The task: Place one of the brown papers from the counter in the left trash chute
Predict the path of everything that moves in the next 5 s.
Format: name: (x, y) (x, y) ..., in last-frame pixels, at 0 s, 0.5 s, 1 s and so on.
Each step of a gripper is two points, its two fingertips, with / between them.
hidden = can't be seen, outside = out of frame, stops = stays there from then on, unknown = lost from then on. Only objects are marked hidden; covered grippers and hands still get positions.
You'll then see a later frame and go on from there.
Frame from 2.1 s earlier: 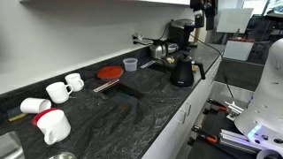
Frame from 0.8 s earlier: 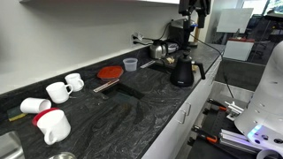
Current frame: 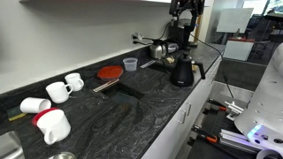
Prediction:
gripper: (191, 27)/(176, 28) (194, 26)/(178, 27) (194, 25)/(179, 27) (193, 31)/(178, 32) (192, 39)/(179, 40) (194, 40)/(182, 40) (194, 40)/(182, 39) (196, 40)/(185, 39) (196, 47)/(185, 46) (193, 56)/(184, 54) (193, 56)/(184, 54)

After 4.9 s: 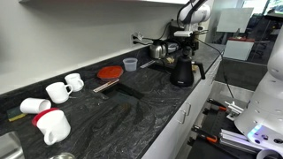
crumpled brown paper: (191, 68) (191, 68) (191, 68) (191, 68) (190, 68) (189, 67) (187, 63) (180, 57) (173, 51) (166, 49) (163, 51)
gripper: (193, 55)/(184, 53) (194, 59)/(185, 57) (194, 63)/(185, 62) (194, 67)/(185, 66) (192, 67)/(187, 67) (189, 67)/(188, 67) (188, 63)/(187, 63) (181, 54)/(180, 53) (170, 46)/(169, 46) (161, 49)/(160, 49) (160, 50)/(159, 50)

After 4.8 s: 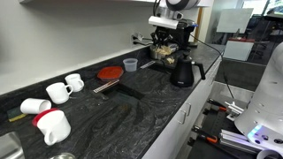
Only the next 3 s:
crumpled brown paper: (163, 51) (163, 51) (152, 60) (141, 69) (131, 80) (124, 88) (122, 89)
gripper: (159, 50)/(159, 50) (159, 50)/(159, 50) (147, 54)/(146, 54) (136, 68)/(135, 68) (127, 84)/(126, 84) (122, 88)/(121, 88) (121, 89)/(117, 90)

